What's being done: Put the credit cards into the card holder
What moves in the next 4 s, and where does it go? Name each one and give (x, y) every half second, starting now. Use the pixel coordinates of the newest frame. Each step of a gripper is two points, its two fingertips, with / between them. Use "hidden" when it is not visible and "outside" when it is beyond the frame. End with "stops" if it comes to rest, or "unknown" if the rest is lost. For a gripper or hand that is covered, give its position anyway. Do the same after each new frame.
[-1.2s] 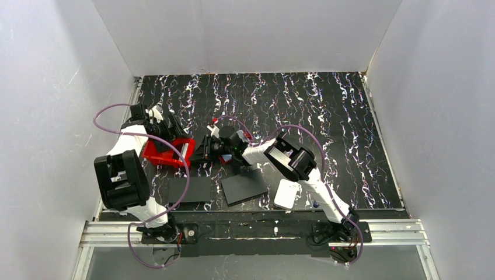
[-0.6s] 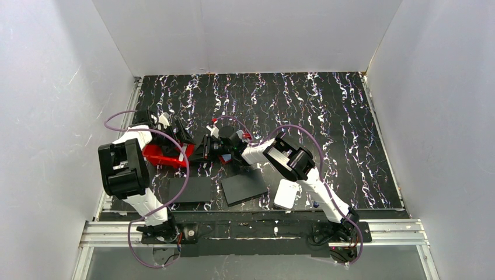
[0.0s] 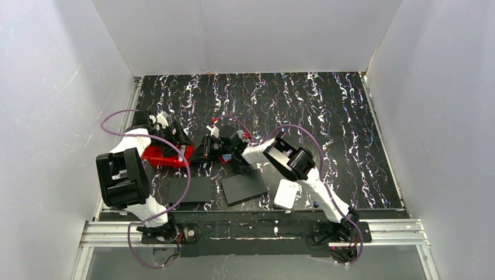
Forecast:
credit card: hidden hidden hidden hidden hidden hidden (191, 116) (210, 109) (226, 110)
left gripper: (179, 149)/(192, 144) (181, 150)/(188, 146) (181, 150)/(186, 147) (179, 151)/(184, 148) (176, 150)/(180, 149) (173, 148)/(178, 147) (182, 129)/(185, 127) (206, 115)/(207, 112) (223, 112)/(224, 109)
right gripper: (189, 161)/(191, 157) (191, 160)/(192, 156) (191, 160)/(193, 155) (191, 160)/(193, 155) (191, 160)/(193, 155) (192, 159)/(194, 154) (207, 143)/(208, 137) (222, 126)/(223, 120) (230, 119)/(230, 115)

